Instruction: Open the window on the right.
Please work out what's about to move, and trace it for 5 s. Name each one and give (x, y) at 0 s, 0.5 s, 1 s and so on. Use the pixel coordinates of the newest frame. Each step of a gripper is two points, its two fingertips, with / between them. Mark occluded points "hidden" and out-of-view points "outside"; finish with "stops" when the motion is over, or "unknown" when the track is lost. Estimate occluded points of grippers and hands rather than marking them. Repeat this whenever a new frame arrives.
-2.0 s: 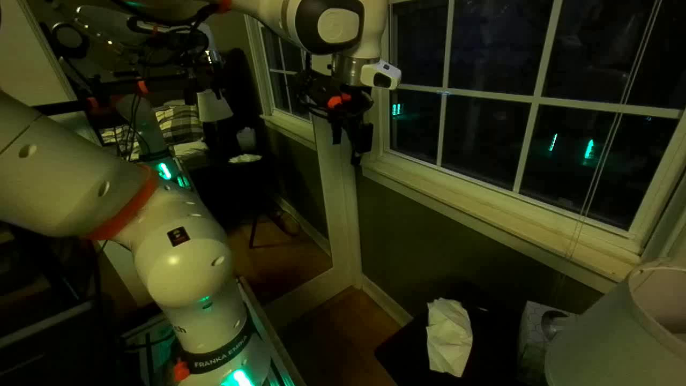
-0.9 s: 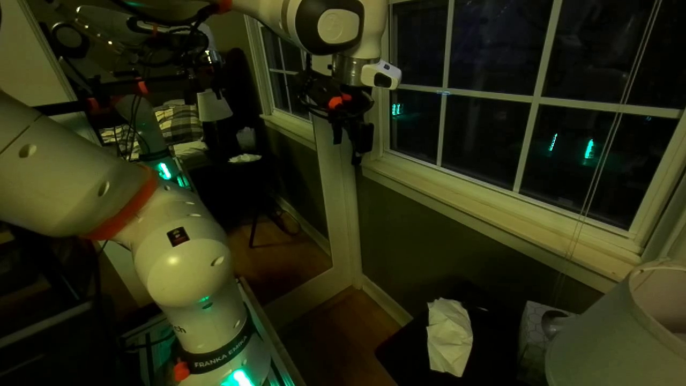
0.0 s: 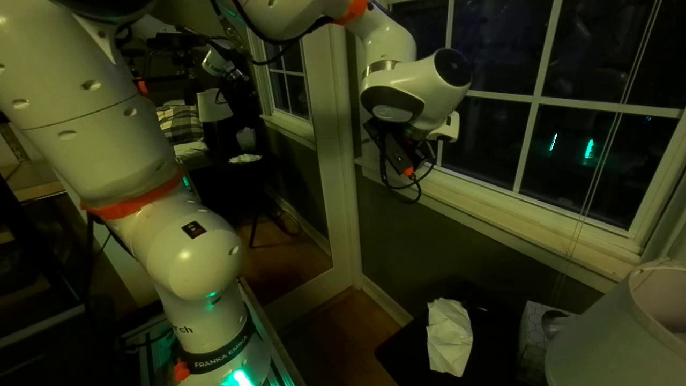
gripper: (404, 167)/(385, 142) (415, 176)/(402, 148) (421, 180)/(410, 152) (435, 177)/(427, 148) (445, 182)/(442, 154) (460, 184)/(458, 157) (471, 185)/(470, 159) (473, 185)/(472, 158) (473, 183)/(473, 157) (472, 184)/(469, 158) (470, 146)/(466, 118)

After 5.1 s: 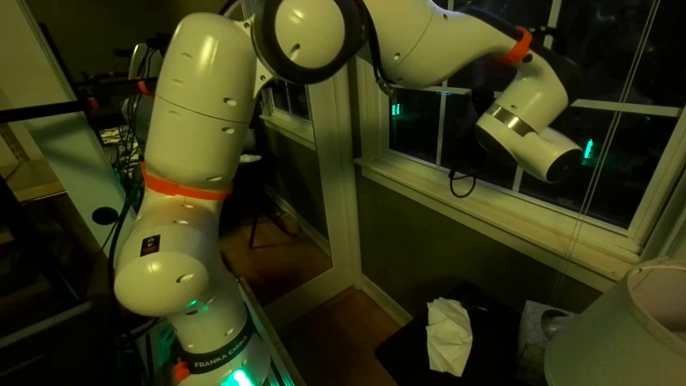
gripper: (471, 124)/(467, 95) (457, 87)/(461, 51) (458, 97)/(463, 62) (462, 127)/(468, 95) (463, 163)/(468, 135) (463, 177)/(467, 151) (463, 183)/(467, 157) (469, 183)/(474, 156) stops

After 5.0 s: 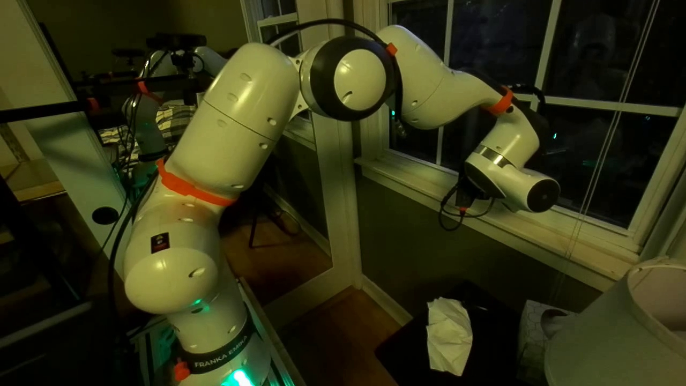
white-framed window sash: (525, 105) (525, 105) (525, 105) (526, 100) (528, 94) (531, 81) (533, 67) (532, 72) stops
gripper: (470, 185)/(473, 158) (471, 185)/(474, 158) (470, 181)/(473, 154) (470, 180)/(473, 154) (470, 177)/(468, 151) (473, 152)/(467, 126) (474, 128)/(466, 100) (470, 54)/(461, 17) (448, 66)/(450, 25) (444, 117)/(452, 81) (456, 128)/(462, 93)

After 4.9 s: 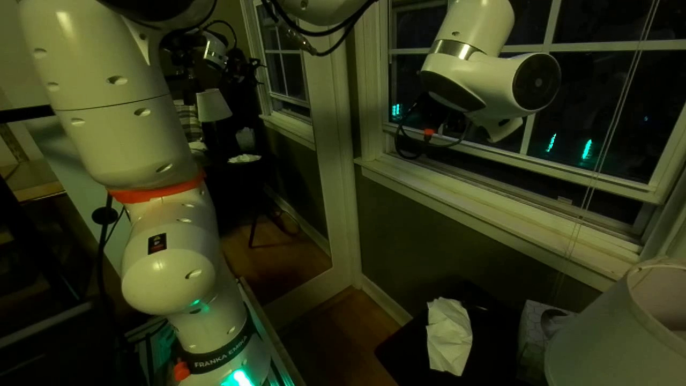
gripper: (447, 123)/(455, 88) (466, 125)/(465, 92) (472, 132)/(463, 104) (484, 151)/(469, 129) (491, 166)/(473, 148) (485, 168)/(465, 163) (495, 152)/(473, 155) (495, 163)/(474, 163) (490, 166)/(468, 160) (494, 169)/(471, 163) (501, 163)/(477, 157)

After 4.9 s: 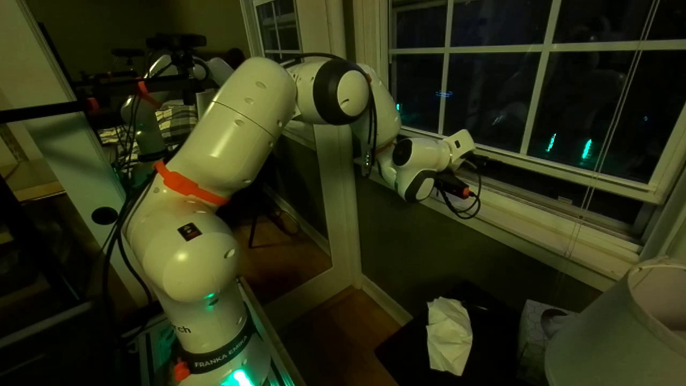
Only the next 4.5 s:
white-framed window sash: (532, 76) (532, 76) (533, 71) (535, 59) (536, 55) (537, 52) (536, 55) (534, 68) (531, 77) (531, 79)
gripper: (501, 163)/(477, 157) (501, 163)/(477, 157) (500, 158)/(476, 152) (502, 143)/(477, 137) (503, 133)/(478, 129) (504, 128)/(478, 127) (502, 131)/(477, 128) (494, 122)/(470, 114) (454, 163)/(433, 148) (408, 161)/(393, 146)

